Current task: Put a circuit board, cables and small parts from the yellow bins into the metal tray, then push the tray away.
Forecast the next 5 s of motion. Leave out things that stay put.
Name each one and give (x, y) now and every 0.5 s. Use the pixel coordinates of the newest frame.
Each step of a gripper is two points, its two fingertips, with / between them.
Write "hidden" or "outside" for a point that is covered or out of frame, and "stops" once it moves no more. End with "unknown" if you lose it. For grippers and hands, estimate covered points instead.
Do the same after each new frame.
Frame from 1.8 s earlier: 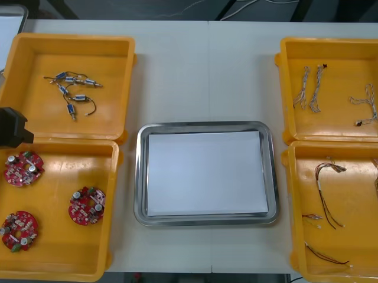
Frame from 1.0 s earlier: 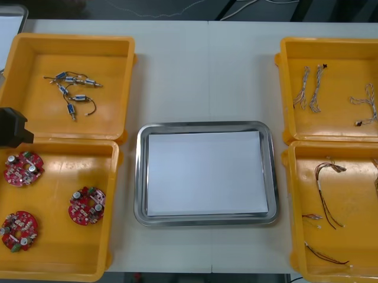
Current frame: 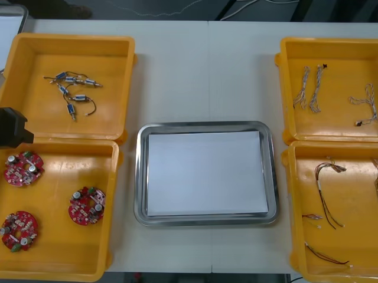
left gripper: (24, 123)/(32, 139) (24, 123)/(32, 139) (24, 123)/(32, 139) (24, 123)/(32, 139) (24, 123)/(32, 139) (25, 124)/(33, 141) (28, 127)/(36, 144) (30, 136)/(39, 153) (25, 157)/(35, 172) (20, 178)/(30, 192) (24, 197)/(36, 208)
right gripper: outside outside outside outside outside outside outside outside outside (364, 198)/(377, 212) (351, 198)/(365, 213)

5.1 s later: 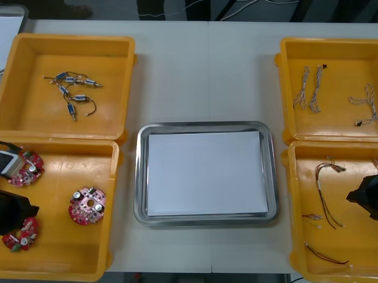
round red circuit board: (19, 231) (19, 231) (19, 231) (19, 231) (19, 231) (19, 231) (19, 231) (19, 231) (20, 231) (20, 230) (23, 224)
multicoloured wire cable: (316, 241) (316, 241) (316, 241) (316, 241) (316, 241) (319, 240) (321, 239) (324, 238) (343, 232) (362, 228) (371, 225)
left gripper: (25, 200)/(37, 211) (24, 217)/(36, 227) (20, 224)/(31, 233) (19, 236)/(30, 245) (20, 233)/(32, 242) (22, 234)/(33, 243) (23, 235)/(35, 243) (25, 236)/(37, 243) (26, 236)/(37, 243) (26, 236)/(35, 243) (29, 233)/(35, 237)
right gripper: (348, 199)/(362, 213) (333, 198)/(349, 218) (322, 200)/(335, 221) (315, 205)/(328, 225) (309, 206)/(321, 225) (318, 208)/(326, 222) (326, 210)/(332, 219) (335, 212)/(338, 216) (360, 207)/(363, 211) (376, 204)/(377, 208) outside

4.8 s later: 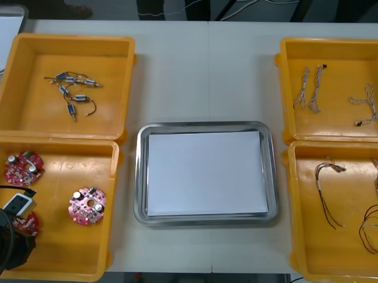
round red circuit board: (20, 228) (28, 218) (36, 209) (43, 202) (44, 208) stops
multicoloured wire cable: (373, 228) (369, 222) (364, 217) (360, 213) stops
left gripper: (25, 236)/(31, 241) (34, 227)/(40, 232) (43, 217)/(49, 222) (50, 211)/(56, 216) (51, 217)/(57, 222) (50, 215)/(61, 223) (51, 210)/(64, 218) (50, 205)/(63, 214) (40, 205)/(53, 213) (32, 217)/(45, 225) (32, 217)/(45, 225)
right gripper: outside outside outside outside outside outside (364, 197)/(374, 208) (353, 202)/(364, 214) (347, 208)/(357, 219) (341, 209)/(350, 220) (337, 209)/(346, 221)

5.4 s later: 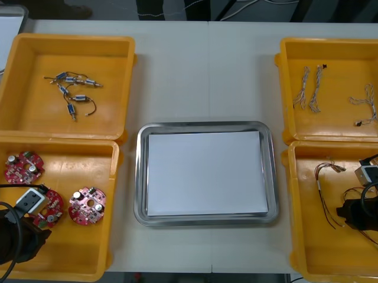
round red circuit board: (45, 208) (45, 208) (45, 208) (43, 209) (41, 209) (36, 205) (38, 192) (67, 175) (106, 165) (138, 162) (160, 166)
multicoloured wire cable: (360, 213) (360, 213) (360, 215) hidden hidden hidden (365, 167) (344, 177) (331, 183) (320, 185) (314, 187)
left gripper: (36, 225)/(48, 233) (41, 222)/(53, 230) (40, 223)/(52, 232) (39, 223)/(48, 230) (37, 223)/(45, 229) (34, 219)/(40, 223) (38, 206)/(44, 211) (67, 191)/(73, 196) (106, 181)/(113, 186) (141, 178)/(147, 182) (163, 181)/(169, 185)
right gripper: (338, 211)/(346, 223) (337, 210)/(346, 223) (343, 218)/(346, 222) outside outside outside outside (338, 175)/(341, 179) (327, 180)/(329, 185) (315, 180)/(317, 185) (309, 180)/(311, 185)

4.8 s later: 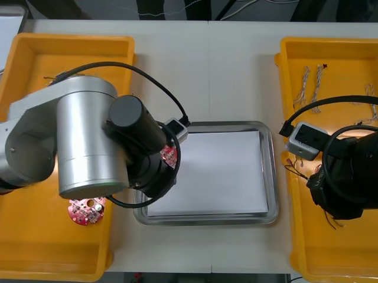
round red circuit board: (157, 160) (163, 173) (170, 186) (171, 189) stops
multicoloured wire cable: (313, 186) (314, 187) (316, 187) (315, 187) (313, 187) (310, 186) hidden hidden (240, 189) (237, 187) hidden
left gripper: (161, 176)/(167, 180) (166, 188)/(172, 192) (172, 199)/(177, 203) (169, 198)/(180, 205) (166, 188)/(178, 196) (164, 179)/(175, 187) (133, 148)/(146, 154) (103, 125)/(118, 128) (76, 114)/(91, 116) (59, 104)/(75, 104) (57, 99)/(72, 96)
right gripper: (308, 180)/(310, 185) (310, 180)/(312, 185) (311, 180)/(313, 185) (311, 180)/(312, 185) (308, 180)/(310, 185) (305, 180)/(307, 185) (283, 186)/(284, 190) (264, 192)/(264, 197) (243, 194)/(243, 199) (231, 195)/(231, 199) (226, 194)/(226, 198)

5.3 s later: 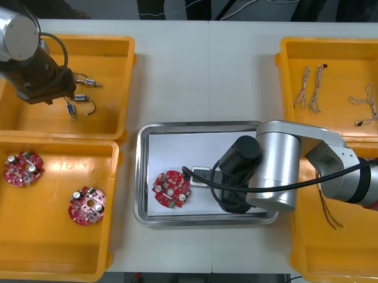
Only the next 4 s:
small blue solenoid: (71, 109) (71, 109) (71, 109) (71, 109) (70, 109) (68, 110) (64, 107) (68, 104) (85, 107)
left gripper: (58, 98)/(73, 95) (60, 101)/(75, 99) (62, 106)/(76, 103) (65, 109)/(78, 107) (66, 110)/(75, 109) (65, 109)/(73, 109) (61, 106)/(69, 106) (65, 103)/(73, 103) (82, 106)/(90, 106)
right gripper: (223, 193)/(224, 197) (223, 188)/(223, 199) (232, 179)/(230, 193) (247, 158)/(244, 171) (263, 126)/(257, 139) (293, 88)/(286, 102) (338, 57)/(330, 73) (370, 56)/(365, 71) outside

